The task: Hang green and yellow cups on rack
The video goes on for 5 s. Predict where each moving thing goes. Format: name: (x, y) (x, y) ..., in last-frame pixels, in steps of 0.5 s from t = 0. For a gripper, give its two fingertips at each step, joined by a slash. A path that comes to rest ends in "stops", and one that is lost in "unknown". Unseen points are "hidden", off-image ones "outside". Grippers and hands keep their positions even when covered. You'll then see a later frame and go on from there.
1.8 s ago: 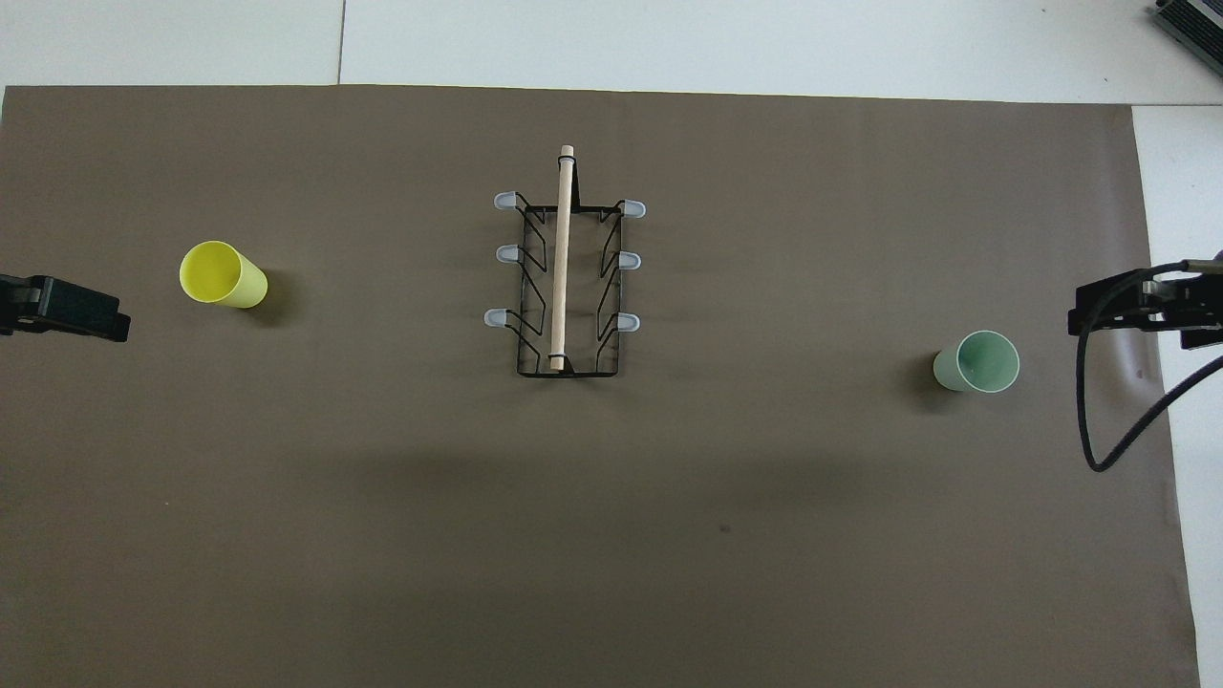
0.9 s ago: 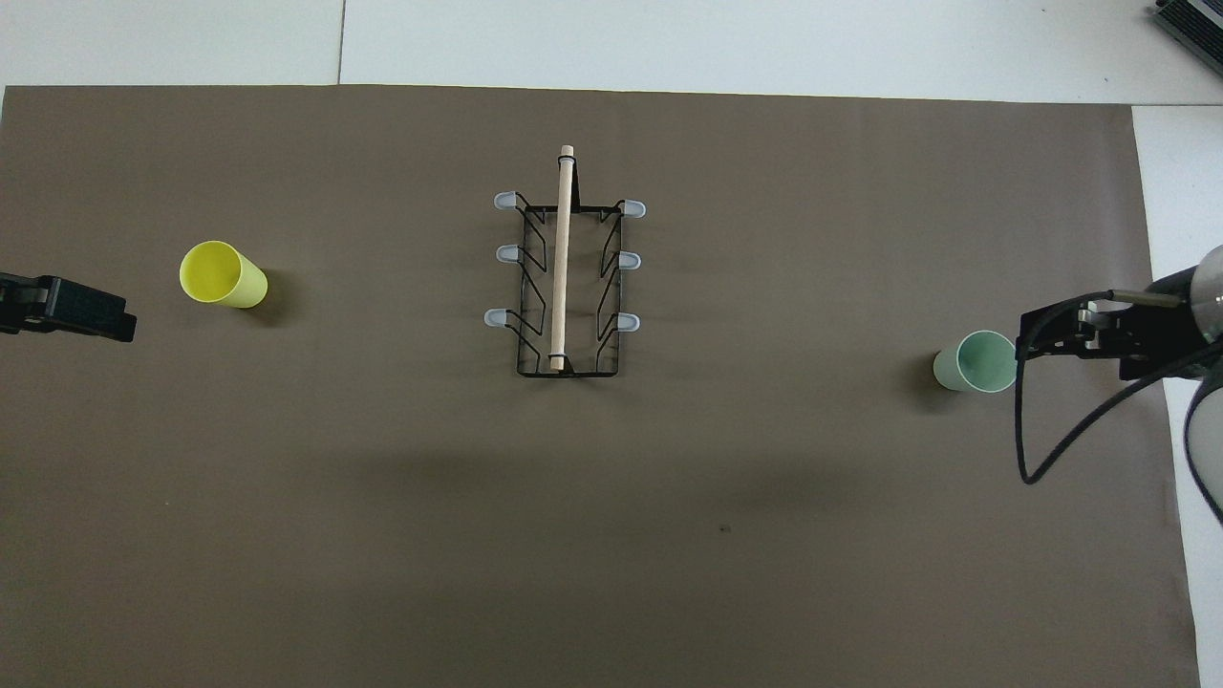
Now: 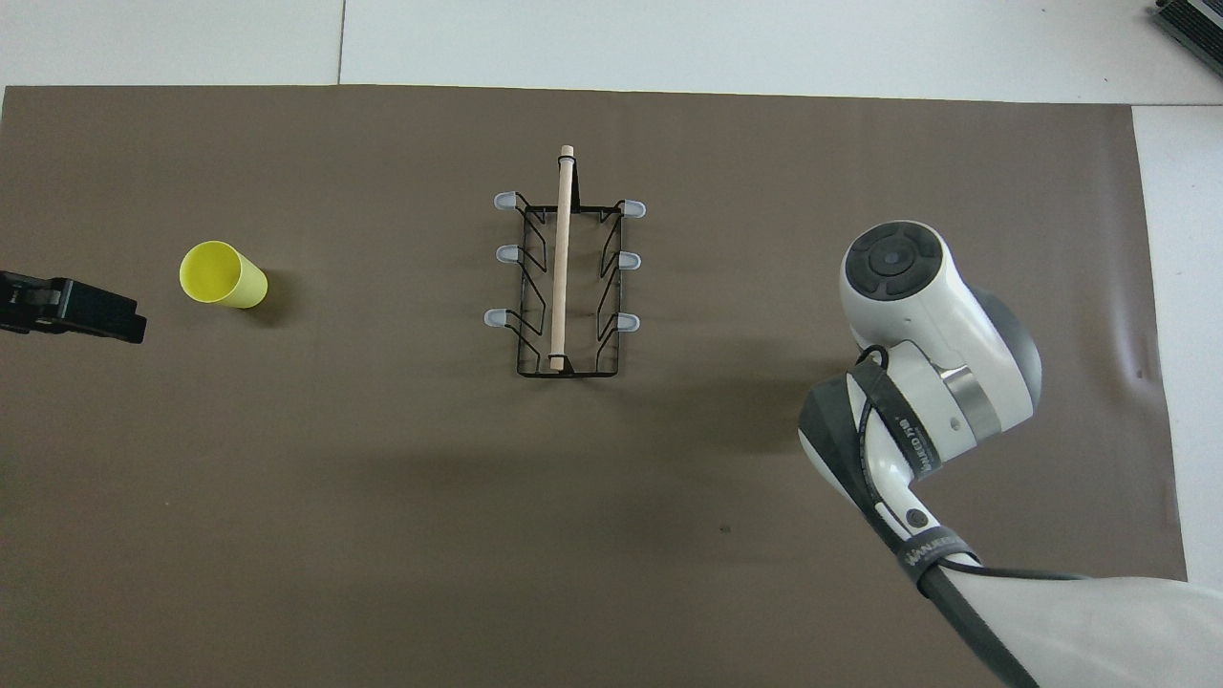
green cup: hidden (976, 361) (976, 361) (983, 362) (993, 365) (987, 359) (989, 355) (988, 346) (974, 323) (944, 304) (893, 286)
robot's left gripper: (129, 330)/(23, 322) (118, 311)/(11, 305) (133, 230)/(35, 228) (158, 191)/(70, 196) (142, 170)/(80, 217) (133, 171)/(108, 242) (112, 189)/(120, 260) (140, 232)/(156, 294) (181, 267)/(199, 325) (202, 274)/(225, 332) (215, 266)/(241, 322)
robot's right gripper: (935, 345)/(883, 395) (937, 349)/(932, 419) (935, 355)/(950, 424) (954, 352)/(974, 419) (963, 346)/(983, 412) (957, 336)/(980, 400) (968, 323)/(995, 386) (981, 325)/(1000, 371) (955, 290)/(957, 341) (935, 274)/(920, 326) (930, 269)/(896, 320)

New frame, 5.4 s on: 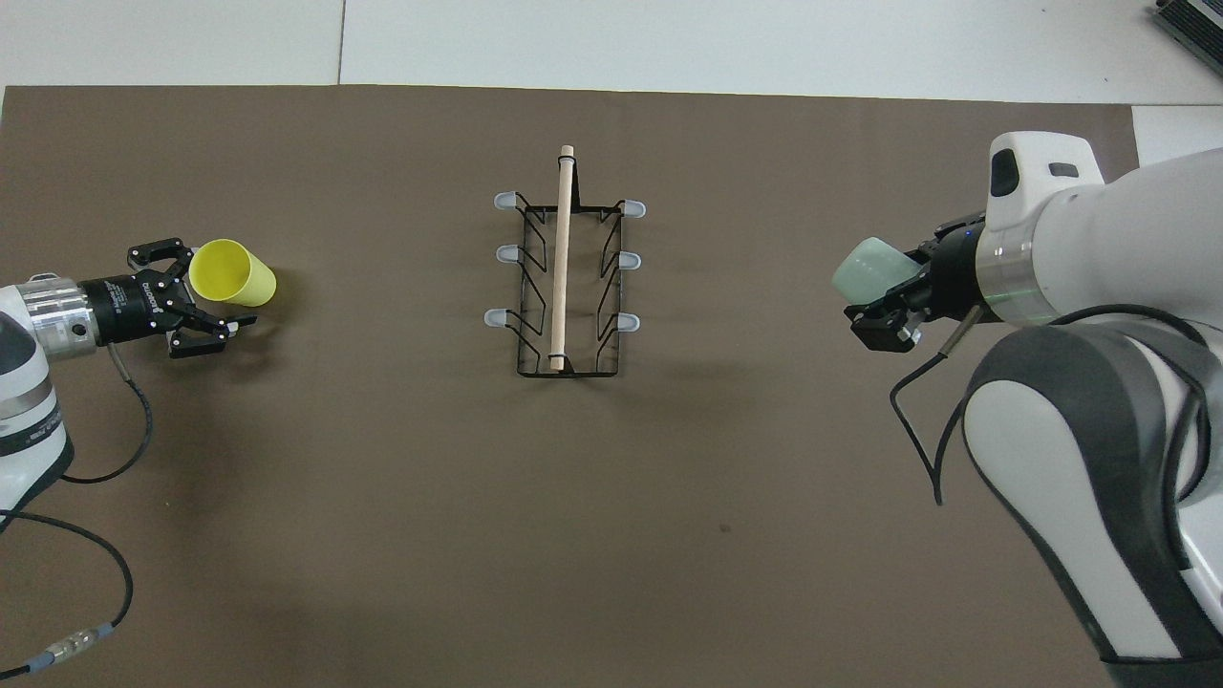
yellow cup: (233, 273) (244, 265) (254, 255) (233, 221) (212, 186) (241, 192) (280, 205) (329, 221) (392, 246) (448, 275) (466, 296)
green cup: (879, 279) (823, 236) (814, 263) (762, 285) (676, 299) (647, 308) (628, 313) (620, 312) (621, 315) (615, 333) (617, 331)
robot's left gripper: (223, 258)/(250, 314) (246, 246)/(276, 302) (268, 244)/(290, 283) (228, 184)/(252, 232) (197, 142)/(208, 201) (249, 145)/(236, 202) (297, 167)/(261, 213) (348, 195)/(296, 222) (422, 220)/(369, 245) (481, 254)/(433, 284) (484, 268)/(439, 298)
robot's right gripper: (895, 268)/(854, 313) (827, 230)/(787, 266) (807, 247)/(776, 287) (757, 247)/(726, 295) (665, 271)/(631, 317) (654, 274)/(619, 322) (620, 287)/(586, 334) (616, 283)/(583, 329) (630, 281)/(595, 327) (654, 264)/(606, 322) (702, 240)/(643, 299)

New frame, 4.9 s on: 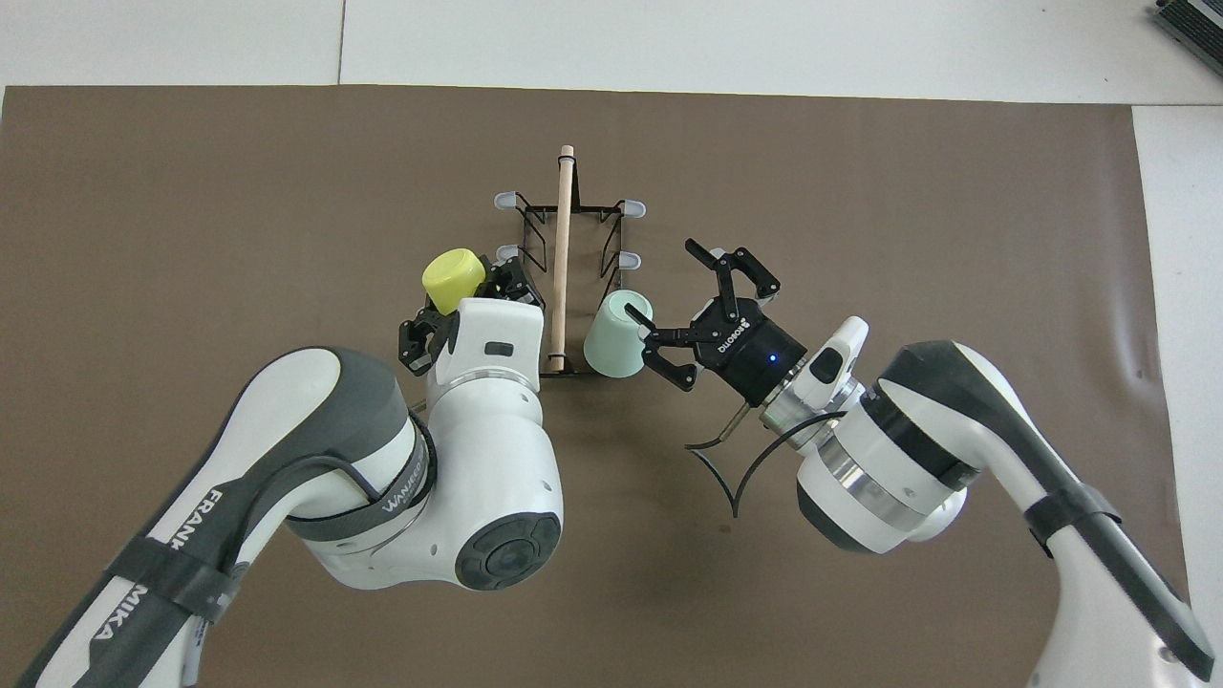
yellow cup: (461, 289) (480, 314) (491, 328) (508, 325) stops
robot's left gripper: (481, 263)/(434, 293) (499, 284)/(454, 313) (516, 297)/(461, 331) (526, 292)/(459, 332) (484, 260)/(410, 296) (428, 218)/(350, 251) (330, 151)/(242, 180) (246, 165)/(149, 172) (128, 268)/(29, 261) (96, 335)/outside (80, 332)/outside
robot's right gripper: (690, 243)/(633, 302) (819, 206)/(759, 271) (928, 176)/(883, 255) (957, 182)/(922, 265) (1016, 171)/(962, 251) (1067, 240)/(984, 291) (1169, 325)/(1061, 328) outside/(1126, 354) outside/(1116, 370) (1216, 374)/(1108, 369) outside/(1142, 374)

